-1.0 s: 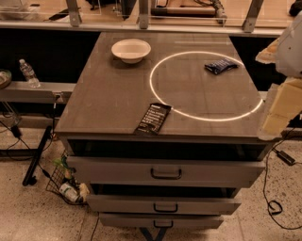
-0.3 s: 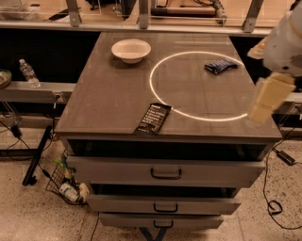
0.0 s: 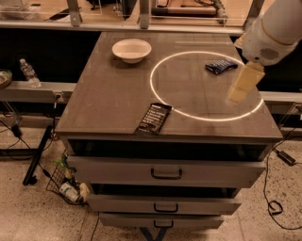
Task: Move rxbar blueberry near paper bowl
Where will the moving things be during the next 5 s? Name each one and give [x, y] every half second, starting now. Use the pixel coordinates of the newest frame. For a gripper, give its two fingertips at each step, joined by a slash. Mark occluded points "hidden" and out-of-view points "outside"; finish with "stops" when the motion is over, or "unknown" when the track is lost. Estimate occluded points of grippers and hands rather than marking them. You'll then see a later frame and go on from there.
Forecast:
blue rxbar blueberry snack bar: [221, 66] [221, 66] [221, 66] [221, 66] [221, 66] [221, 66] [221, 66] [217, 67] [208, 64] [195, 61] [183, 58]
robot gripper with yellow fingers: [230, 103]/[235, 44] [214, 86]/[225, 38] [210, 77]/[224, 44] [209, 72]/[222, 49] [208, 69]/[220, 54] [207, 70]/[219, 56] [208, 73]/[219, 59] [209, 73]/[213, 65] [204, 70]/[204, 65] [193, 67]/[193, 62] [181, 64]/[181, 59]

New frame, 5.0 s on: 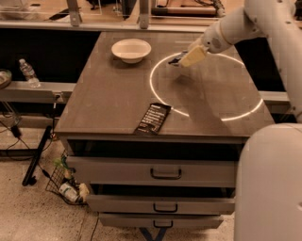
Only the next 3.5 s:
blue rxbar blueberry snack bar: [183, 58] [170, 57] [161, 58] [155, 62] [154, 63] stops
robot gripper with yellow fingers: [181, 64]/[181, 59] [168, 63]/[168, 59] [159, 65]/[159, 60] [153, 67]/[153, 63] [151, 67]/[151, 63] [153, 69]/[167, 46] [165, 62]/[186, 34] [177, 54]/[200, 27]

